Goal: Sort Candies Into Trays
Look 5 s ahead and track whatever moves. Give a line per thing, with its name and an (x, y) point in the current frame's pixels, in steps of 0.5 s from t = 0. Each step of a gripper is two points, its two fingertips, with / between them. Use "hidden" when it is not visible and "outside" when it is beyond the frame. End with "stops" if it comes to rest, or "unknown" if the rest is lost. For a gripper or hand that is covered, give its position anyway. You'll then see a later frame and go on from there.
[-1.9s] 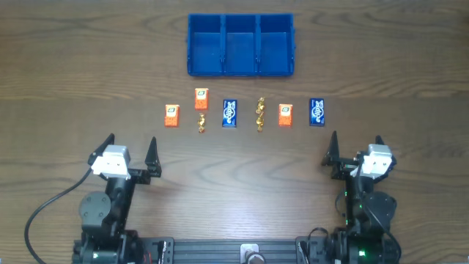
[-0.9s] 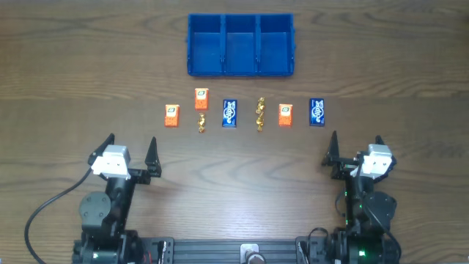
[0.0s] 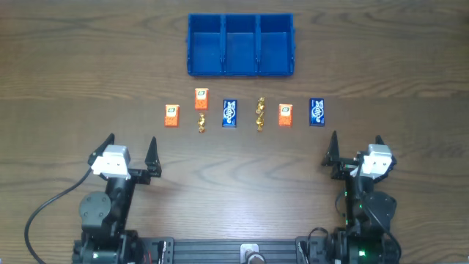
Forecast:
orange Tic Tac box: (171, 115) (171, 115) (171, 115) (171, 115) (171, 115) (171, 115) (171, 115) (171, 115) (183, 70) (195, 46) (202, 55)
robot's left gripper: (119, 130)/(159, 137) (119, 130)/(158, 136) (109, 102)/(152, 106) (144, 84)/(180, 85) (158, 102)/(191, 104) (162, 107)/(193, 109) (161, 107)/(190, 108) (173, 108)/(183, 108) (180, 84)/(191, 83) (194, 4)/(207, 3) (199, 28)/(219, 27)

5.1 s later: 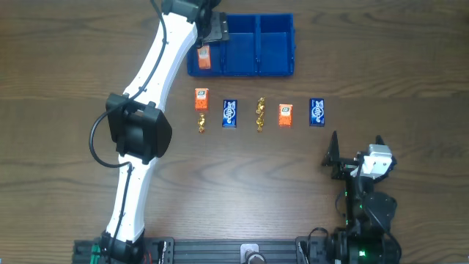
orange Tic Tac box: (202, 98) (202, 98) (202, 98) (202, 98) hidden hidden hidden hidden hidden (202, 56) (202, 56)
robot's left gripper: (194, 28)/(225, 26) (190, 32)/(227, 31) (185, 74)/(220, 74) (191, 91)/(222, 91) (192, 97)/(219, 96) (202, 96)/(213, 96) (205, 75)/(216, 74) (197, 17)/(210, 16) (199, 32)/(211, 31) (193, 31)/(227, 28) (276, 76)/(310, 80)

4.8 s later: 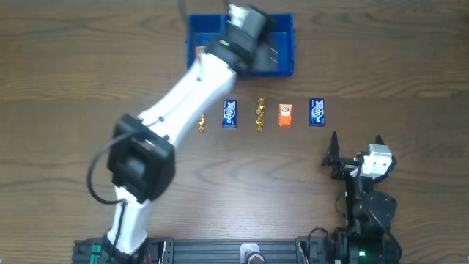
orange Tic Tac box: (285, 114) hidden hidden hidden hidden hidden hidden hidden hidden (205, 59) (205, 59)
robot's left gripper: (241, 47)/(275, 48) (284, 102)/(315, 105) (281, 108)/(309, 110) (285, 110)/(303, 111) (288, 112)/(297, 112) (289, 95)/(299, 96) (204, 8)/(216, 6) (209, 28)/(220, 28) (204, 30)/(215, 30) (194, 33)/(221, 32) (195, 9)/(232, 8)

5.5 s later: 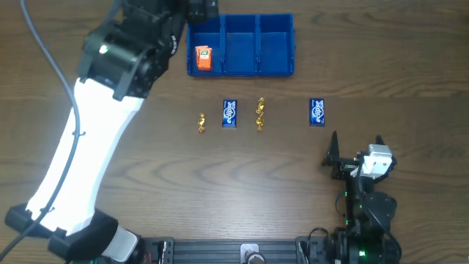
robot's left gripper: outside outside (83, 106)/(132, 112) (113, 124)/(154, 132) (119, 130)/(158, 137) stops
robot's right gripper: (338, 130)/(378, 135) (338, 130)/(378, 135) (338, 130)/(378, 134) (338, 130)/(378, 135) (338, 130)/(378, 135) (338, 130)/(378, 135) (339, 129)/(378, 134) (338, 90)/(378, 98) (309, 99)/(344, 103) (301, 109)/(334, 110) (301, 108)/(333, 109)

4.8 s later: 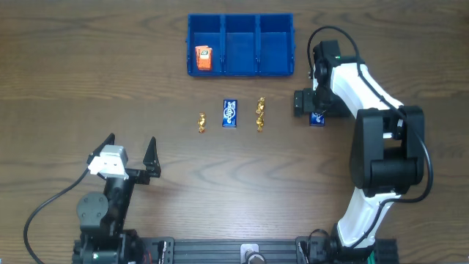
blue Eclipse mint pack: (317, 111) (316, 112) (316, 112) hidden hidden hidden hidden (234, 59) hidden (234, 59) (234, 59)
robot's right gripper: (301, 109)/(333, 110) (310, 108)/(323, 109) (311, 108)/(321, 109) (252, 23)/(265, 22) (234, 27)/(246, 27) (233, 32)/(245, 32) (234, 30)/(250, 32) (225, 38)/(259, 39) (216, 85)/(252, 84) (216, 109)/(247, 110) (225, 110)/(235, 111)

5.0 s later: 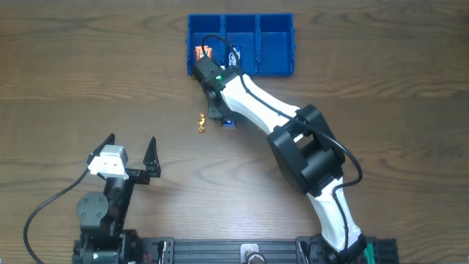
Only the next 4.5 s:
blue Eclipse mint pack: (229, 113) (229, 113) hidden hidden hidden (247, 56) stops
robot's right gripper: (225, 110)/(235, 111) (230, 105)/(240, 106) (242, 1)/(255, 3) (237, 24)/(249, 24) (224, 25)/(259, 25) (222, 50)/(257, 47) (191, 103)/(224, 98) (189, 117)/(219, 114) (199, 118)/(210, 118) (202, 119)/(206, 119)

